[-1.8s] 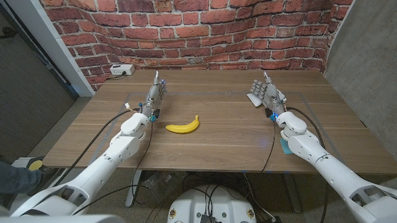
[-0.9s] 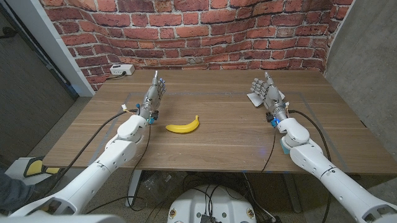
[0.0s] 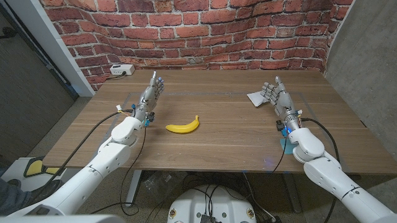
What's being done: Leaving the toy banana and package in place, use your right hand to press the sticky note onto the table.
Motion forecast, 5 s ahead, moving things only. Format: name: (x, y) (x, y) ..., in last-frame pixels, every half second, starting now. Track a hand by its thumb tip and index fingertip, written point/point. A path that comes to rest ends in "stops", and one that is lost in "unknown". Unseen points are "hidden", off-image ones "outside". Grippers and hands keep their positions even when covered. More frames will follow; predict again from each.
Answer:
left robot hand: (155, 72)/(161, 78) (153, 72)/(158, 78) (153, 72)/(158, 79) (153, 73)/(158, 79) (154, 74)/(160, 79) (155, 72)/(161, 77) (157, 71)/(163, 77) (159, 70)/(165, 76) (161, 69)/(167, 76) (160, 66)/(166, 73) (159, 64)/(165, 71)
right robot hand: (277, 77)/(265, 84) (282, 81)/(270, 87) (290, 88)/(277, 94) (298, 96)/(284, 101) (305, 105)/(292, 108) (312, 112)/(298, 115) (314, 118)/(300, 119) (308, 122)/(299, 122) (302, 123)/(302, 120) (296, 125)/(303, 119) (292, 126)/(301, 121)

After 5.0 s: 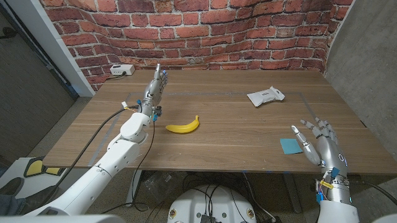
right robot hand: (292, 126)/(301, 121) (287, 128)/(298, 121) (284, 131)/(296, 124) (282, 133)/(295, 126) (281, 135)/(295, 129) (281, 137)/(294, 132) (279, 139)/(292, 134) (278, 141)/(290, 136) (275, 142)/(287, 137) (272, 143)/(284, 138) (269, 143)/(281, 139)

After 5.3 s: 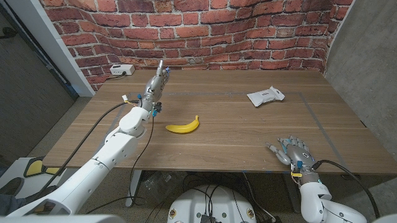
right robot hand: (267, 144)/(279, 139) (269, 142)/(280, 137) (273, 139)/(285, 134) (275, 140)/(288, 134) (277, 142)/(289, 136) (279, 143)/(290, 138) (280, 144)/(292, 138) (283, 143)/(296, 139) (286, 141)/(300, 139) (287, 138)/(300, 136) (287, 133)/(299, 129)

